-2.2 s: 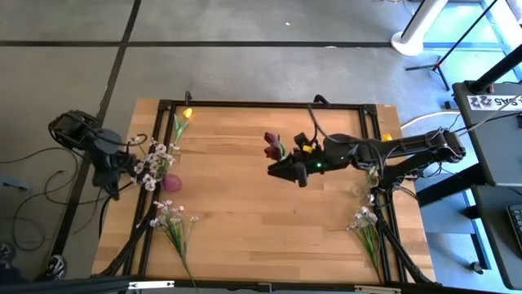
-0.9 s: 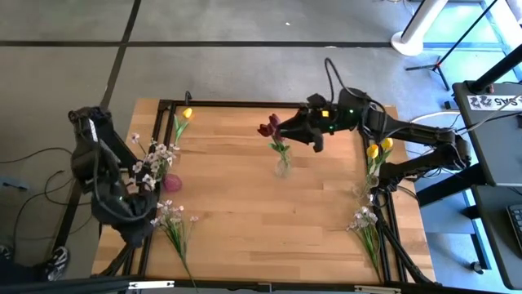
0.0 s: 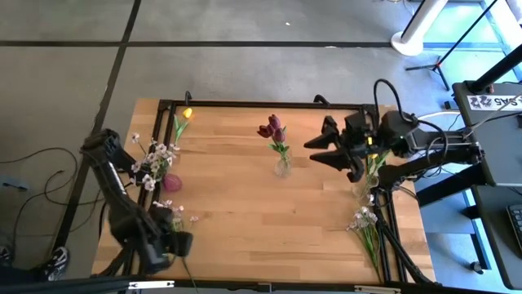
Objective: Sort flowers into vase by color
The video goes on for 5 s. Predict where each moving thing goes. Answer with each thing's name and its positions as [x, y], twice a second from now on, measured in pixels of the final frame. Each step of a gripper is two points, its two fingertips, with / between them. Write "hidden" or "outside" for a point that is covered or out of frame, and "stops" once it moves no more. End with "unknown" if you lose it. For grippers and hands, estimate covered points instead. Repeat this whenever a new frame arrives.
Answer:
white blossom sprig: [175, 229] [175, 229] [175, 229] [187, 225] [212, 198] [216, 159] [194, 137] [183, 136] [175, 139] [170, 123] [163, 110]
robot's left gripper: [163, 245]/[175, 247] [170, 246]/[182, 247] [166, 244]/[177, 244] [181, 241]/[183, 242] [225, 217]/[226, 218] [208, 161]/[209, 161] [189, 147]/[189, 148] [175, 143]/[176, 144] [172, 145]/[172, 146] [168, 132]/[169, 133] [163, 123]/[163, 124]
robot's right gripper: [310, 157]/[305, 147] [322, 190]/[315, 179] [329, 200]/[321, 189] [329, 196]/[321, 185] [329, 196]/[321, 184] [327, 196]/[320, 184] [320, 183]/[317, 171] [321, 150]/[325, 140] [322, 144]/[327, 135] [320, 145]/[325, 137] [314, 152]/[318, 144]

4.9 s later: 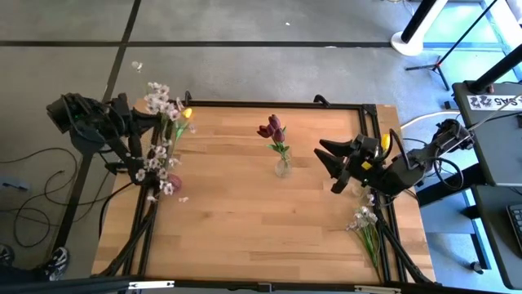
white blossom sprig: [163, 111] [160, 108] [162, 113] [164, 126] [153, 145] [139, 158] [142, 166] [149, 177] [144, 173] [141, 177] [131, 195]
white blossom sprig: [158, 168] [158, 168] [158, 168] [156, 169] [149, 185] [139, 198] [139, 200] [137, 200] [138, 202] [136, 204] [126, 215]
pink vase: [170, 182] [170, 182] [170, 183] [169, 186] [165, 195] [163, 204] [163, 206] [163, 207] [163, 208] [163, 210] [160, 218]
robot's left gripper: [163, 119]/[163, 120] [159, 122]/[159, 122] [161, 127]/[161, 127] [165, 141]/[165, 141] [159, 156]/[158, 157] [147, 172]/[147, 173] [144, 180]/[143, 181] [154, 194]/[153, 194] [152, 182]/[145, 189] [151, 176]/[143, 184] [150, 186]/[150, 186]
robot's right gripper: [315, 150]/[320, 142] [310, 156]/[314, 148] [311, 155]/[314, 149] [311, 155]/[314, 149] [313, 150]/[317, 145] [317, 144]/[321, 140] [321, 138]/[326, 134] stops

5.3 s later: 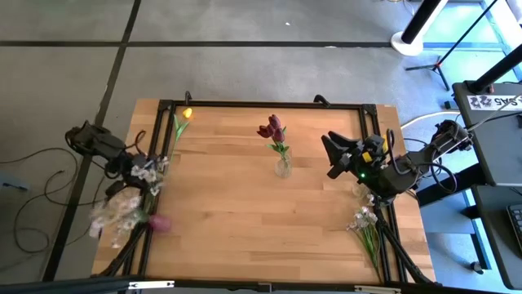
white blossom sprig: [125, 206] [136, 208] stops
white blossom sprig: [367, 233] [367, 233] [367, 233] [367, 233] [367, 233] [367, 233] [367, 233] [366, 233] [354, 233] [312, 212] [273, 166]
white blossom sprig: [120, 221] [131, 231] [135, 236] stops
pink vase: [158, 222] [163, 229] [165, 232] stops
robot's left gripper: [153, 193]/[153, 193] [157, 191]/[152, 195] [151, 195]/[145, 199] [128, 185]/[121, 188] [122, 132]/[114, 136] [132, 108]/[128, 111] [141, 106]/[137, 109] [148, 113]/[145, 115] [152, 116]/[150, 118] [152, 116]/[150, 119] [157, 125]/[155, 128]
robot's right gripper: [322, 137]/[329, 133] [322, 137]/[329, 134] [322, 137]/[329, 134] [322, 137]/[329, 133] [288, 157]/[295, 151] [324, 225]/[332, 220] [337, 238]/[349, 232] [354, 231]/[368, 226] [350, 236]/[357, 235] [310, 211]/[310, 211] [272, 163]/[272, 163]

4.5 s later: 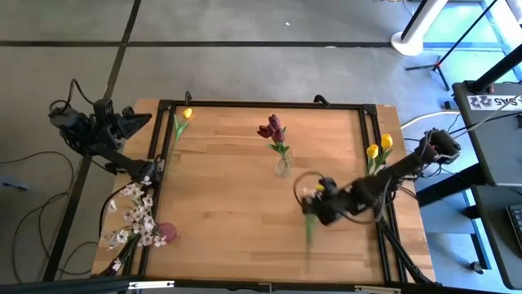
white blossom sprig: [312, 212] [273, 166] [265, 161] [257, 156] [250, 152] [246, 153] stops
robot's left gripper: [152, 116]/[150, 119] [157, 125]/[155, 128] [157, 137]/[154, 141] stops
robot's right gripper: [310, 211]/[310, 211] [272, 163]/[272, 163] [257, 160]/[257, 160] [249, 157]/[249, 157] [241, 153]/[241, 153] [237, 159]/[237, 158] stops

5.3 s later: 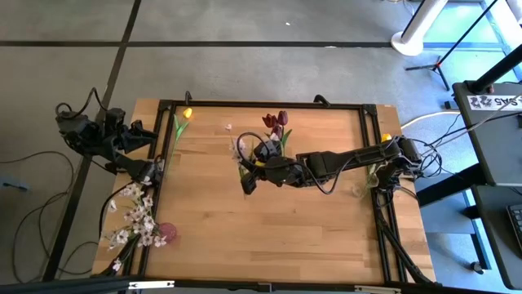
white blossom sprig: [245, 154] [245, 157] [228, 177] [214, 150] [214, 138] [218, 145] [220, 144] [219, 139] [213, 138] [179, 156] [160, 194]
robot's left gripper: [159, 137]/[154, 141] [159, 137]/[154, 141] [158, 128]/[156, 136] [151, 126]/[145, 134] [201, 151]/[200, 161] [214, 159]/[212, 168] [214, 156]/[213, 165] [226, 154]/[226, 164] [224, 163]/[224, 163] [179, 165]/[179, 165] [163, 216]/[163, 216]
robot's right gripper: [239, 159]/[239, 159] [239, 159]/[240, 159] [226, 180]/[226, 180] [213, 154]/[213, 154] [211, 142]/[211, 142] [208, 150]/[208, 150] [215, 150]/[215, 150] [215, 142]/[215, 141] [217, 145]/[219, 136] [240, 141]/[245, 124] [236, 149]/[246, 135]

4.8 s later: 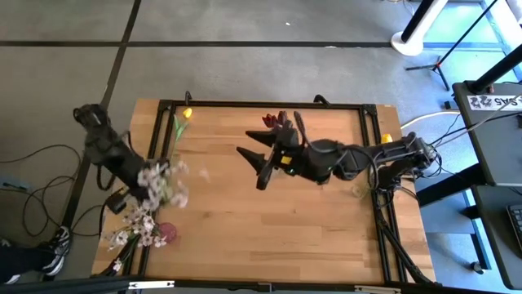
white blossom sprig: [139, 206] [139, 211] [135, 221] [135, 229] [136, 229] [135, 223] [135, 219] [135, 219] stops
white blossom sprig: [163, 184] [156, 208] [152, 217] [149, 225] [150, 224] [148, 218] [146, 214] stops
robot's left gripper: [165, 203]/[164, 203] [158, 226]/[158, 226] [151, 231]/[151, 231] [151, 235]/[151, 235] [157, 233]/[156, 234] [157, 224]/[148, 229] [154, 221]/[148, 225] [154, 233]/[154, 233] [162, 229]/[157, 233] [150, 212]/[141, 218] [160, 166]/[154, 175]
robot's right gripper: [238, 147]/[246, 132] [237, 150]/[246, 137] [237, 152]/[246, 140] [237, 152]/[246, 140] [238, 154]/[247, 143] [236, 158]/[245, 146] stops

